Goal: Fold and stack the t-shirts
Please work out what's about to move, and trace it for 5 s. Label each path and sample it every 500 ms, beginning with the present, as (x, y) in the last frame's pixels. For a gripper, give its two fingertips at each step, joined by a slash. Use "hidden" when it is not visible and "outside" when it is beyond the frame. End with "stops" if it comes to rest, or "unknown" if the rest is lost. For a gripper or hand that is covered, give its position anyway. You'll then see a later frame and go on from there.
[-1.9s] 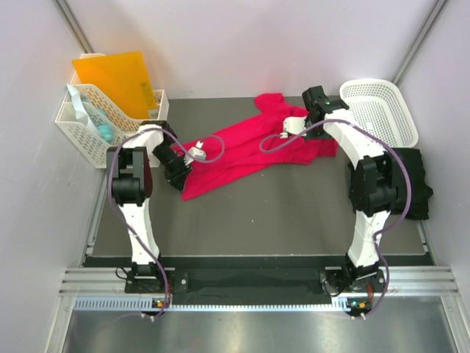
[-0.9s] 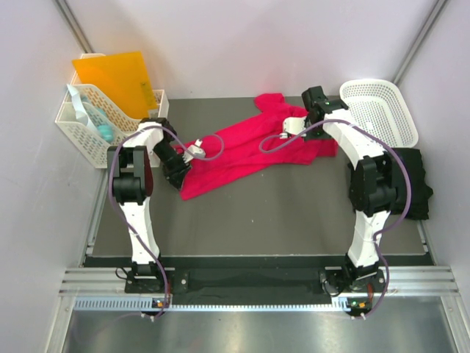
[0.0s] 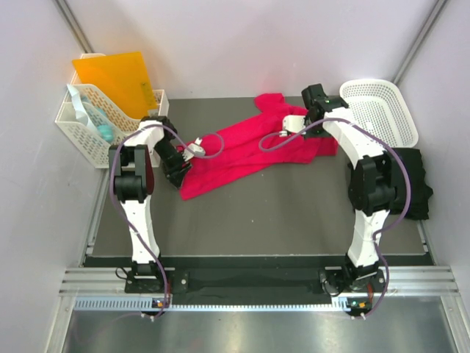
red t-shirt: (257, 145) (257, 145) (257, 146) (258, 144) (257, 139) (248, 128) (250, 105) (262, 92) (268, 87) (262, 83) (258, 79)
robot's left gripper: (178, 184)/(181, 189) (183, 189)/(184, 194) (183, 194)/(183, 194) (184, 174)/(184, 174) (173, 137)/(173, 137) (158, 117)/(158, 117) (149, 77)/(149, 77) (137, 42)/(137, 42) (129, 14)/(129, 14) outside outside
robot's right gripper: (327, 133)/(327, 133) (327, 132)/(327, 132) (326, 133)/(326, 133) (326, 132)/(326, 132) (326, 123)/(326, 123) (336, 83)/(336, 83) (358, 44)/(358, 44) (402, 6)/(402, 6) outside outside outside

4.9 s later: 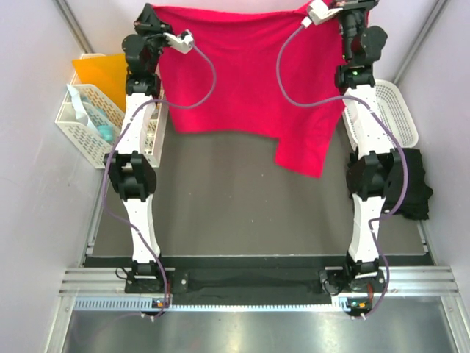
red t-shirt: (257, 79) (261, 77) (261, 103) (262, 125) (263, 130) (262, 133) (261, 134) (261, 136) (260, 139) (259, 145) (258, 153)
robot's left gripper: (149, 4)/(149, 4) outside (176, 141)/(176, 141) (173, 143)/(173, 143) (174, 166)/(174, 166) (170, 170)/(170, 170) (169, 171)/(169, 171) (170, 174)/(170, 174) (169, 181)/(169, 181) (168, 189)/(168, 189) (164, 201)/(164, 201)
robot's right gripper: outside outside (326, 123)/(326, 123) (323, 144)/(323, 144) (325, 172)/(325, 172) (328, 177)/(328, 177) (333, 163)/(333, 163) (335, 182)/(335, 182) (336, 184)/(336, 184) (340, 192)/(340, 192) (344, 207)/(344, 207)

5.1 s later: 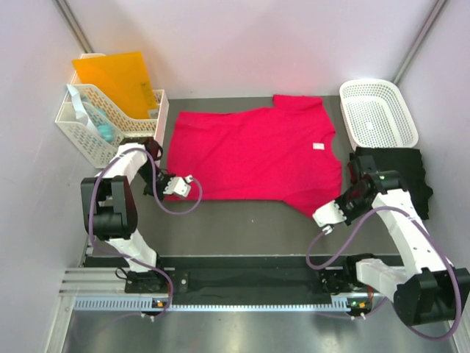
red t-shirt: (258, 155) (257, 161) (256, 167) stops
robot's left gripper: (163, 201)/(163, 201) (161, 206)/(161, 206) (162, 213)/(158, 218) (162, 188)/(157, 201) (174, 149)/(174, 149) (185, 144)/(185, 144) (190, 137)/(190, 137) (184, 120)/(184, 120) (183, 131)/(183, 131) stops
robot's right gripper: (345, 209)/(345, 209) (345, 218)/(345, 218) (347, 227)/(340, 217) (336, 216)/(327, 197) (322, 125)/(322, 125) (319, 125)/(319, 125) (329, 128)/(329, 128) (330, 115)/(330, 115) (333, 124)/(333, 124) (333, 120)/(333, 120) (339, 117)/(339, 117)

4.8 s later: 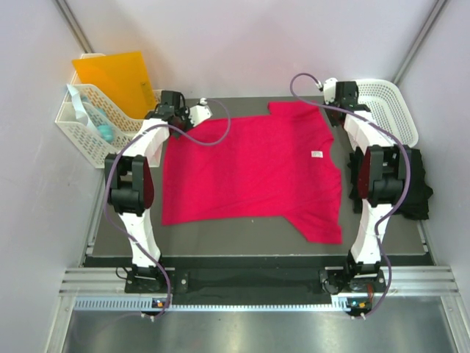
robot's left gripper: (182, 130)/(182, 130) (188, 120)/(188, 120) (195, 116)/(195, 116) (201, 123)/(201, 123) (197, 126)/(197, 126) (191, 122)/(191, 122) (190, 131)/(190, 131) (187, 126)/(187, 126) (181, 122)/(181, 122) (180, 118)/(180, 118) (176, 116)/(177, 119)
robot's right gripper: (336, 119)/(336, 119) (343, 105)/(343, 105) (339, 93)/(339, 93) (330, 127)/(330, 127) (325, 142)/(325, 142) (323, 149)/(323, 149) (323, 153)/(323, 153) stops

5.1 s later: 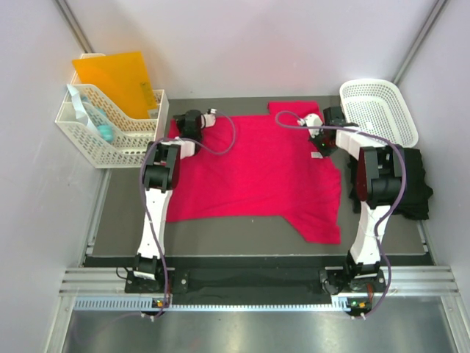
robot's left gripper: (174, 117)/(175, 119) (162, 100)/(164, 102) (174, 118)/(176, 120) (177, 152)/(180, 161) (168, 161)/(171, 170) (165, 161)/(168, 170) (166, 160)/(169, 170) (167, 164)/(170, 174) stops
robot's right gripper: (322, 155)/(322, 155) (323, 155)/(323, 155) (331, 130)/(339, 122) (320, 192)/(325, 174) (306, 214)/(306, 197) (309, 232)/(309, 216) (304, 234)/(305, 218) (300, 235)/(301, 222) (298, 231)/(298, 225) (297, 228)/(297, 228) (298, 222)/(298, 222)

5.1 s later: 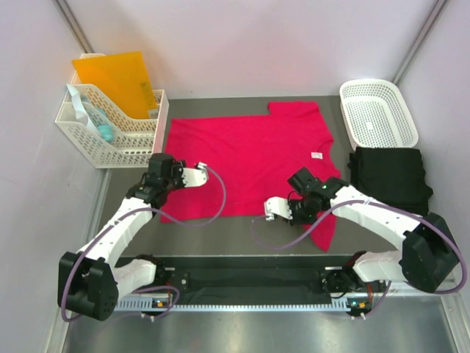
robot's right gripper: (299, 222)/(299, 222) (301, 209)/(300, 201) (298, 214)/(296, 208) (296, 242)/(292, 235) (298, 238)/(294, 231) (301, 231)/(298, 224) (304, 228)/(304, 227) (297, 222)/(297, 222) (301, 235)/(295, 224) (305, 222)/(305, 222) (314, 241)/(314, 241)

